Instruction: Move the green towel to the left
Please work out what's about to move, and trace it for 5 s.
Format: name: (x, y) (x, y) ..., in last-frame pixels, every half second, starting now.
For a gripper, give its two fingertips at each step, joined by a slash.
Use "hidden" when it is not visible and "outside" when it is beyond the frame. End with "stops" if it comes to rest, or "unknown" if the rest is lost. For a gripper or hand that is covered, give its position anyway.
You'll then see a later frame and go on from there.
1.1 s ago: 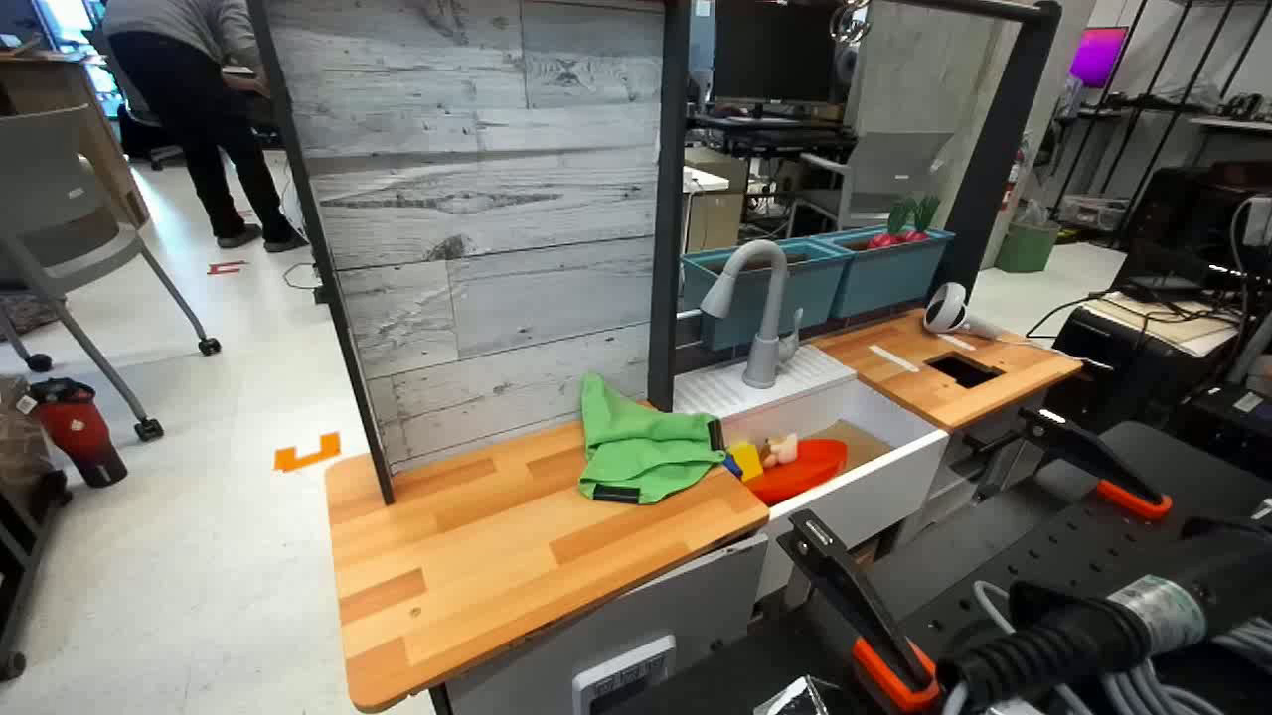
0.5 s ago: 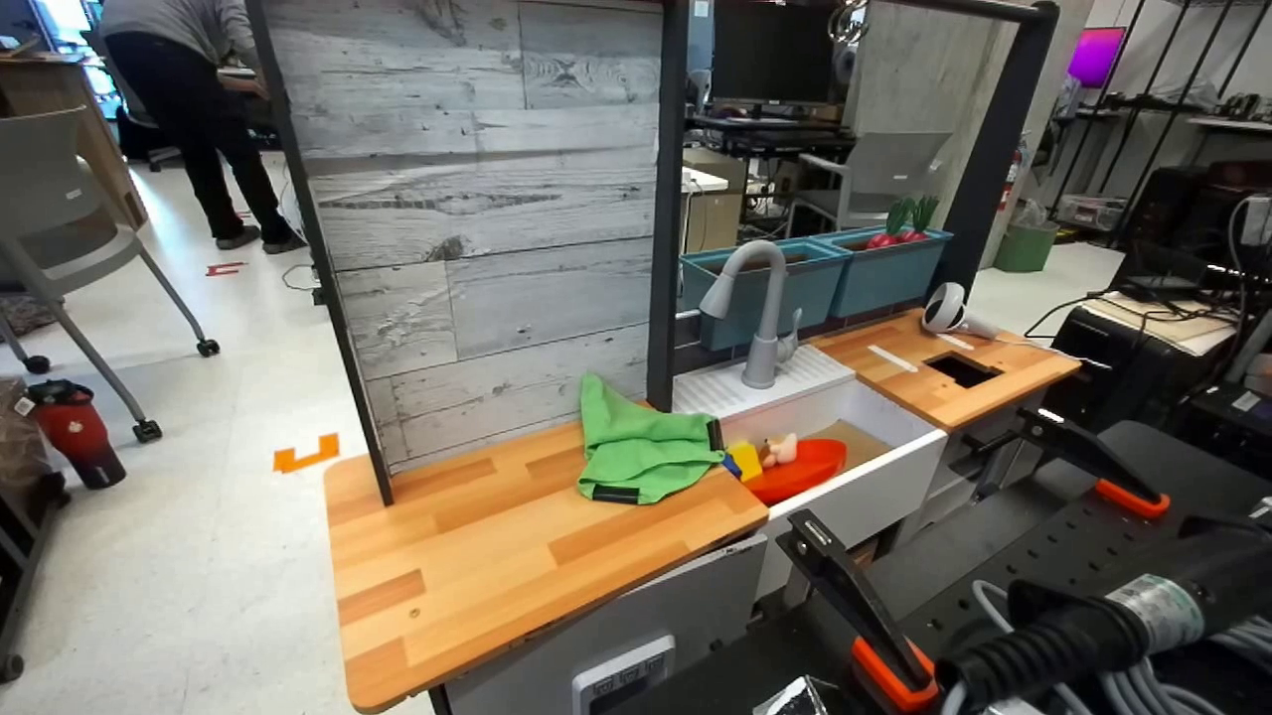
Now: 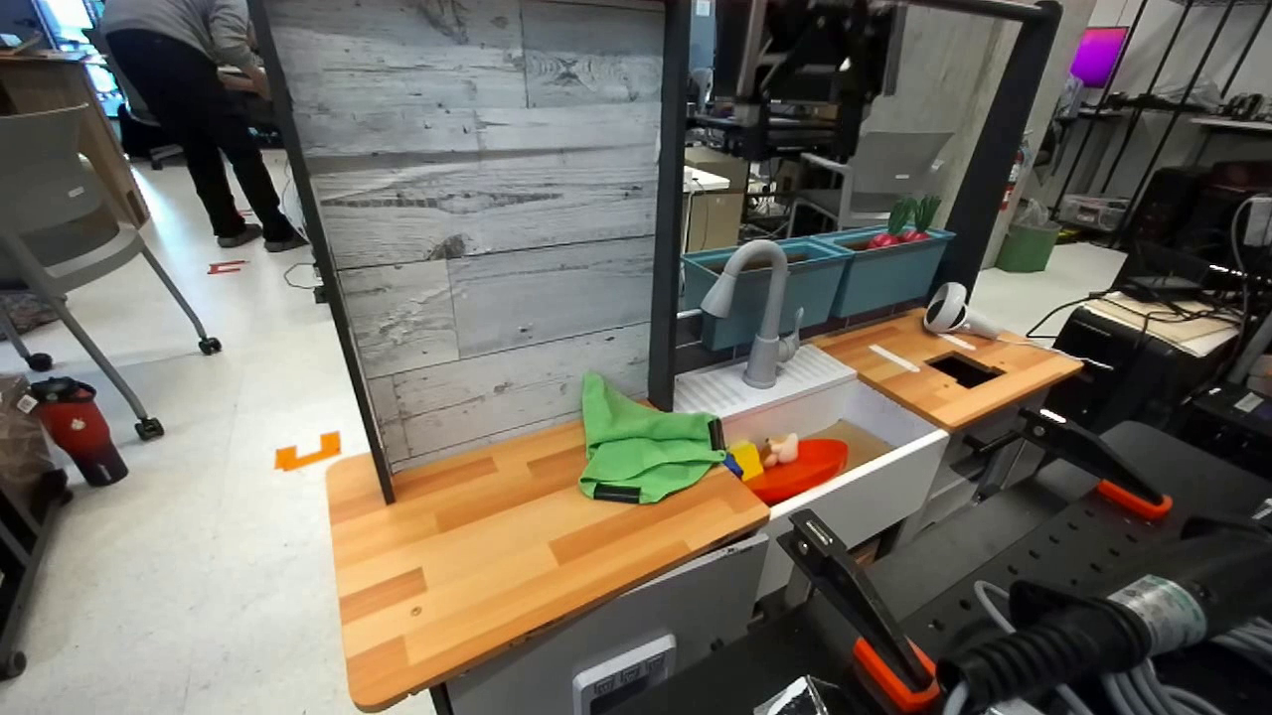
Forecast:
green towel: (644, 447) (644, 447) (644, 447) (644, 447) (644, 447) (644, 447) (643, 448) (630, 459) (564, 495) (494, 539) (451, 568)
gripper: (839, 157)/(757, 165) (776, 238)/(700, 250) (774, 235)/(699, 247) (730, 283)/(654, 298) (695, 360)/(626, 381) (678, 395)/(615, 419) (689, 425)/(631, 454) (674, 458)/(620, 495) (613, 482)/(565, 538) (544, 511)/(503, 585) (497, 536)/(459, 620)

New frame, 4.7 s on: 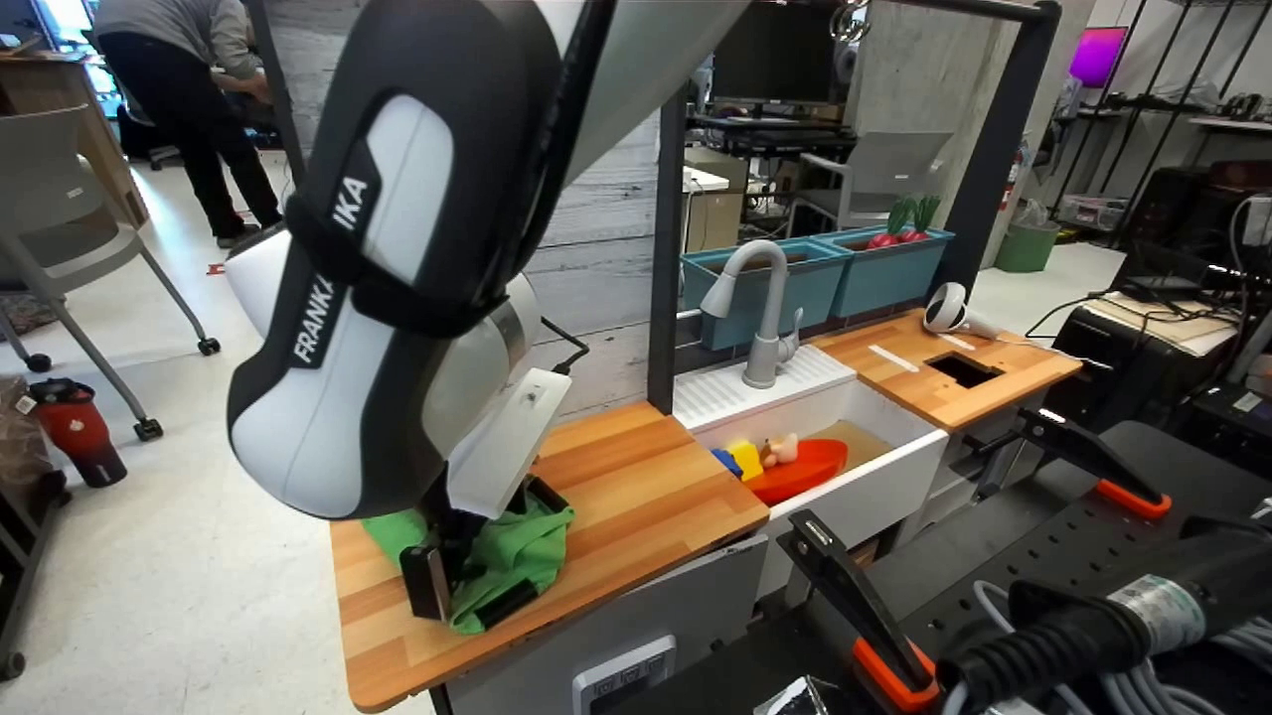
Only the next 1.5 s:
green towel: (473, 552) (440, 576) (440, 563) (443, 548)
gripper: (525, 519)/(487, 597) (494, 538)/(455, 623) (493, 514)/(449, 594) (477, 449)/(421, 527)

